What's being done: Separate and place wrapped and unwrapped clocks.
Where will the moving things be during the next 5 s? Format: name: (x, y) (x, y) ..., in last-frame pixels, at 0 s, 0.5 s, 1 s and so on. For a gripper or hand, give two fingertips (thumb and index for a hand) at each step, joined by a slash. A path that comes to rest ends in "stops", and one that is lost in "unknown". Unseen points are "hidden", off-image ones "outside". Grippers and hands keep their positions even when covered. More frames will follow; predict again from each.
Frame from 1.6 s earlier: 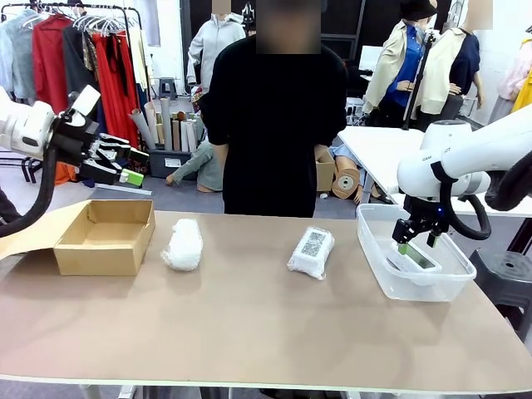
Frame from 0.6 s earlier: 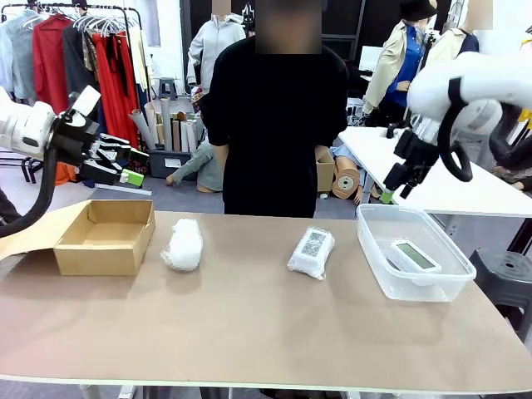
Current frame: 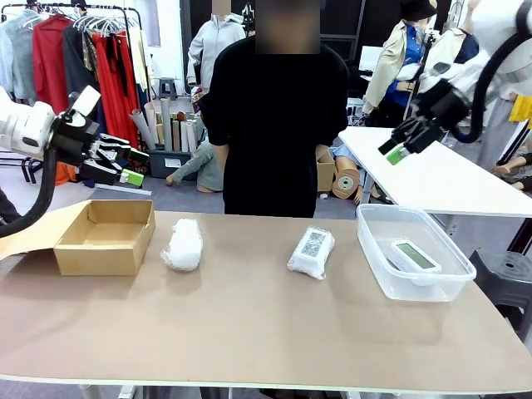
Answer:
hand on the left: outside outside outside (222, 210)/(221, 217) (219, 214)/(215, 222) (215, 214)/(211, 222) (213, 214)/(208, 222) (210, 214)/(206, 222) stops
hand on the right: outside outside outside (314, 216)/(316, 223) (313, 219)/(316, 226) (310, 219)/(314, 227) (313, 202)/(317, 209) (317, 181)/(321, 186) (315, 174)/(321, 186) (305, 186)/(313, 210) (303, 190)/(310, 215)
robot's right gripper: (381, 157)/(388, 163) (401, 151)/(420, 166) (398, 160)/(416, 175) (390, 172)/(407, 187) (380, 166)/(392, 185) stops

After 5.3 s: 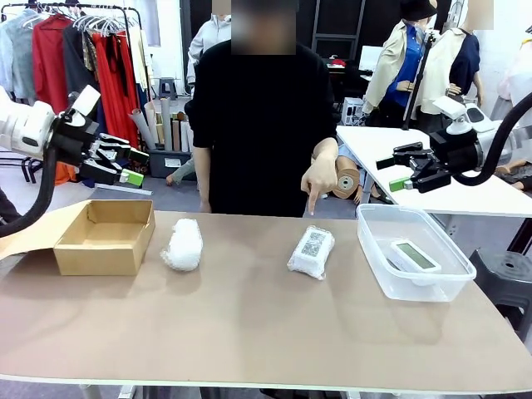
hand on the left: (209, 214)/(205, 221) (214, 213)/(210, 221) (218, 213)/(214, 220) (222, 213)/(218, 220) stops
hand on the right: (303, 190)/(312, 214) (306, 187)/(314, 212) (309, 185)/(316, 209) (311, 183)/(318, 208) (311, 184)/(319, 209) (311, 184)/(320, 209) stops
robot's left gripper: (142, 180)/(148, 159) (149, 182)/(153, 163) (208, 194)/(199, 174) (244, 216)/(233, 196) (244, 214)/(233, 195) (266, 219)/(248, 202) (292, 224)/(268, 211) (315, 229)/(290, 217) (317, 231)/(292, 217) (317, 231)/(290, 218) (327, 237)/(300, 225)

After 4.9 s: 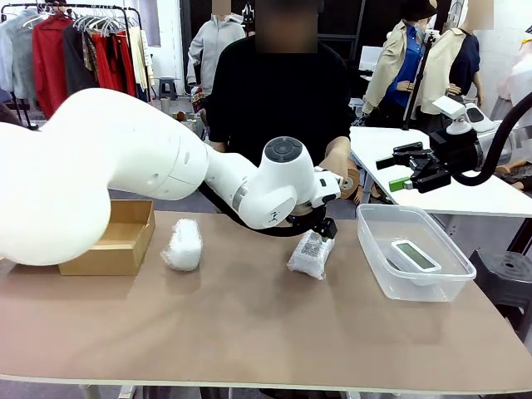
bubble-wrapped digital clock: (311, 253) (311, 253) (310, 252) (309, 252) (308, 251) (307, 248) (303, 236) (293, 216) (267, 187) stops
hand on the right: (313, 185)/(322, 210) (316, 185)/(325, 210) (316, 186)/(325, 211) (315, 186)/(324, 211) (315, 186)/(324, 211) (316, 186)/(326, 211) (328, 185)/(337, 199) (325, 212)/(327, 219) outside outside outside
robot's left gripper: (326, 236)/(298, 224) (331, 243)/(303, 229) (332, 249)/(304, 236) (327, 250)/(299, 238) (325, 250)/(299, 239) (323, 249)/(300, 239) (321, 235)/(298, 224) (314, 213)/(288, 200) (288, 181)/(260, 168) stops

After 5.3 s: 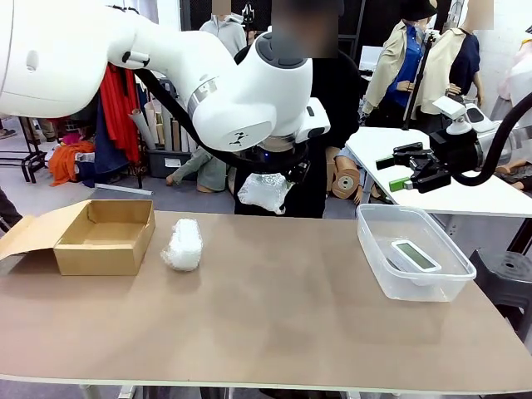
bubble-wrapped digital clock: (267, 190) (267, 191) (267, 191) (274, 172) (265, 116) (203, 74) (155, 89) (142, 103) (134, 105) (89, 143) (70, 157)
robot's left gripper: (288, 182)/(260, 169) (288, 184)/(261, 171) (288, 184)/(261, 171) (299, 177)/(269, 166) (296, 111)/(260, 108) (228, 54)/(192, 62) (163, 85)/(129, 91) (165, 87)/(130, 92) (156, 93)/(122, 98) (110, 130)/(77, 134) (88, 151)/(57, 148)

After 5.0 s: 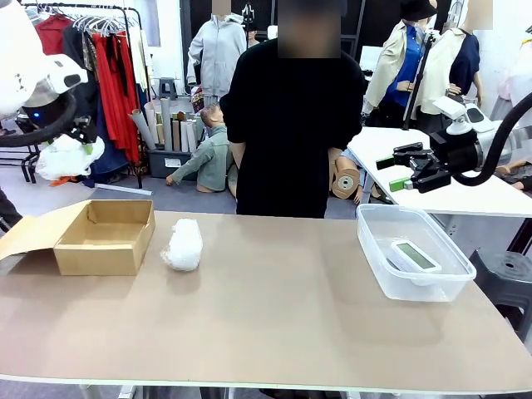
bubble-wrapped digital clock: (70, 157) (73, 167) (76, 177) (79, 187) (89, 204) (95, 218) (93, 227) (88, 230) (91, 230) (96, 232) (96, 232)
robot's left gripper: (88, 151)/(57, 148) (86, 157)/(55, 152) (86, 158)/(55, 153) (97, 182)/(68, 178) (107, 205)/(80, 204) (112, 216)/(86, 214) (108, 226)/(82, 223) (102, 227)/(77, 223) (104, 222)/(73, 215) (103, 220)/(71, 212) (102, 213)/(70, 206)

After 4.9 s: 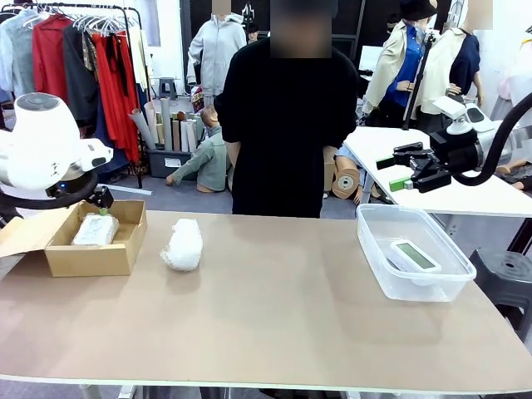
robot's left gripper: (102, 213)/(70, 206) (103, 216)/(71, 208) (103, 215)/(71, 208) (107, 201)/(74, 190) (131, 201)/(105, 188) (72, 193)/(73, 185) (91, 176)/(102, 163) (88, 181)/(98, 168) (91, 192)/(105, 170) (93, 171)/(102, 149) (95, 177)/(105, 155)

